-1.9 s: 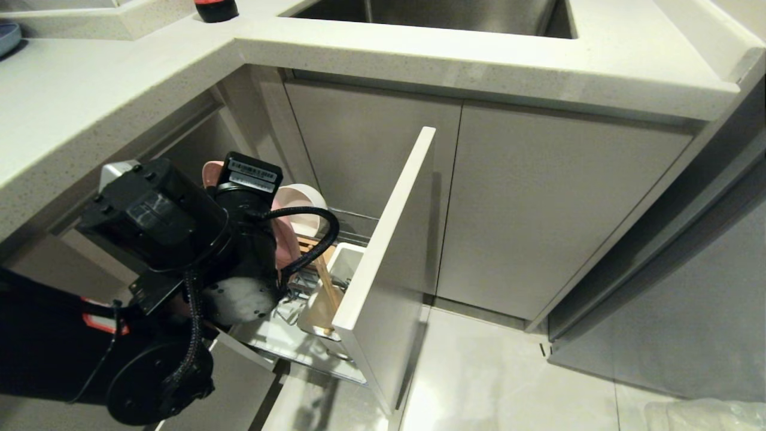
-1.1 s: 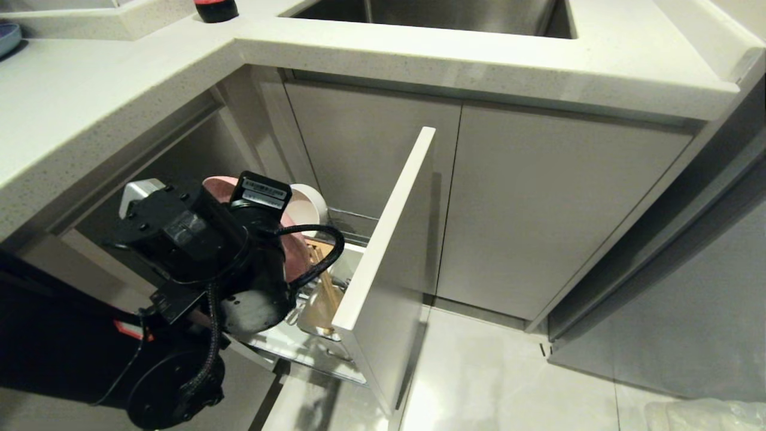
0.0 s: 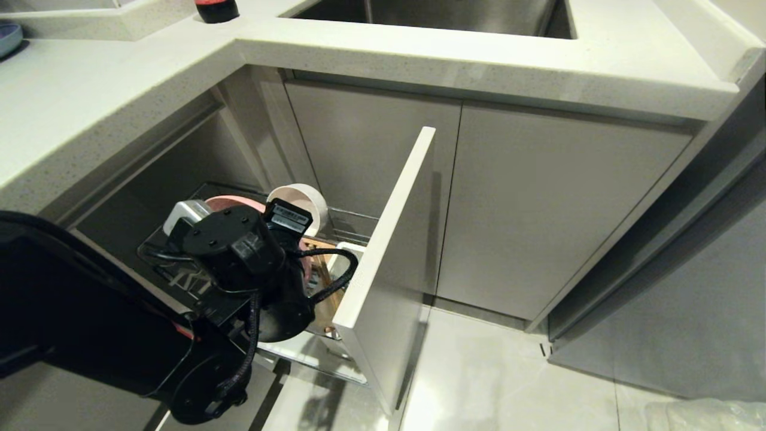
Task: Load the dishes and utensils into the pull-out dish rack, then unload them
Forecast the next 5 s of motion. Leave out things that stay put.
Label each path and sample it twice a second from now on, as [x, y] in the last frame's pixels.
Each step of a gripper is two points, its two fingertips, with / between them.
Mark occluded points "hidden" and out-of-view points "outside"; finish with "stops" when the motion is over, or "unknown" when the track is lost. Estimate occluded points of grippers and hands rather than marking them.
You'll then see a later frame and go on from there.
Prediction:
robot's left gripper: [269, 213]/[270, 212] [273, 218]/[274, 217] [277, 225]/[278, 224] [280, 229]/[281, 228] [270, 236]/[288, 215] [255, 242]/[288, 203] [233, 249]/[275, 201] [197, 248]/[242, 191] [170, 208]/[192, 182] [155, 160]/[156, 159] [133, 148]/[135, 147]

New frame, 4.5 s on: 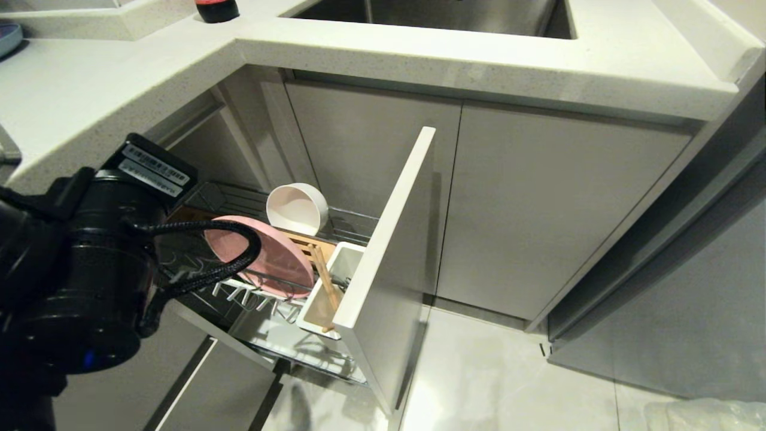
robot's left gripper: [153, 158]/[154, 157] [132, 148]/[134, 147] [113, 130]/[114, 129] [69, 85]/[70, 84] outside outside outside outside outside stops

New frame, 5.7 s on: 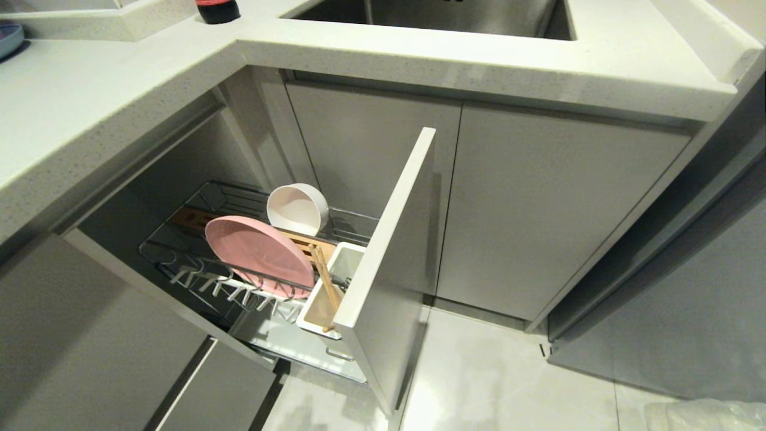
robot's left gripper: outside outside outside outside outside outside [42, 121]/[43, 120] [194, 187]/[195, 186] [244, 230]/[248, 227] [223, 244]/[264, 213] [214, 259]/[267, 219]

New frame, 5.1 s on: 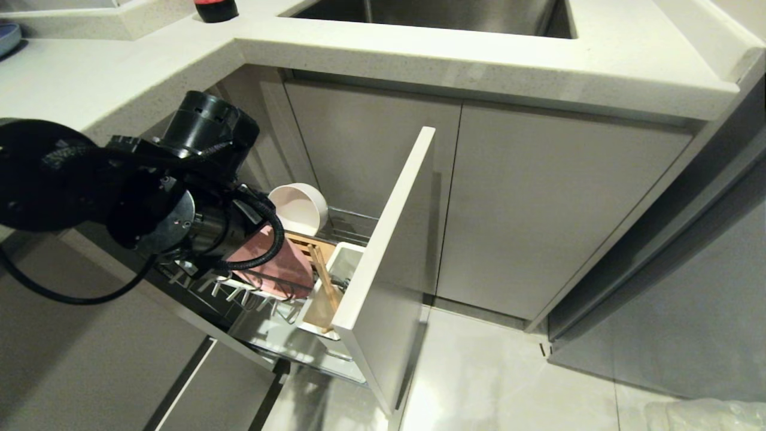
pink plate: [260, 256] [259, 256] [258, 256] [250, 252] [241, 233] [228, 219] [182, 163] [119, 84] [21, 62] hidden hidden
robot's left gripper: [215, 260]/[268, 220] [220, 267]/[275, 224] [234, 261]/[266, 235] [248, 248]/[255, 243] [246, 219]/[252, 215] [239, 182]/[242, 179] [217, 137]/[220, 133] [118, 16]/[122, 11] outside outside outside

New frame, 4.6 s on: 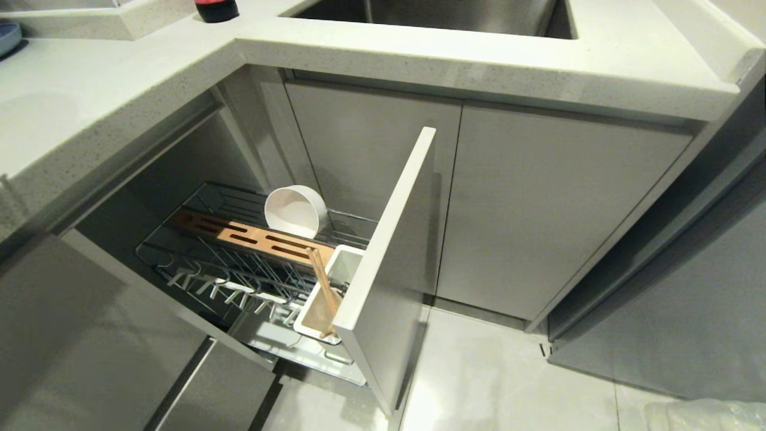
robot's left gripper: outside outside outside outside outside outside outside outside [50, 90]/[51, 89] [201, 175]/[202, 174] [263, 201]/[264, 200]

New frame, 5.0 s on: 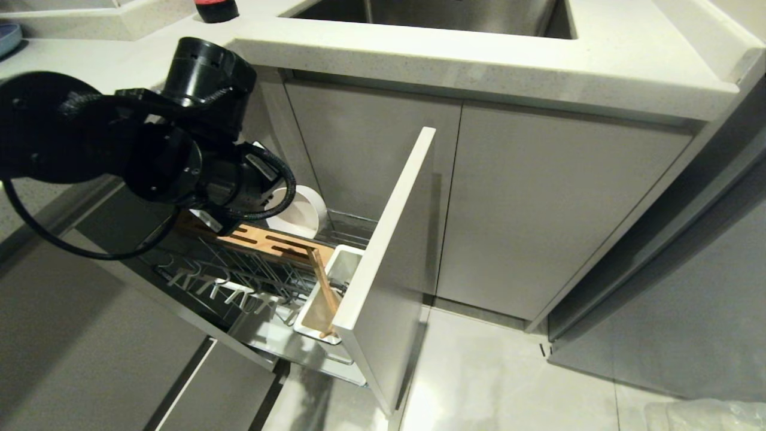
white bowl: [296, 212] [296, 212] [296, 212] [296, 212] [296, 212] [296, 212] [293, 211] [283, 207] [273, 201] [276, 186] [207, 108]
robot's left gripper: [263, 201]/[264, 200] [275, 213]/[276, 212] [271, 218]/[286, 205] [265, 216]/[299, 186] [270, 222]/[307, 187] [272, 224]/[311, 188] [291, 205]/[296, 200] [291, 198]/[291, 197] [290, 179]/[291, 178] [289, 155]/[290, 154] [224, 69]/[225, 68]

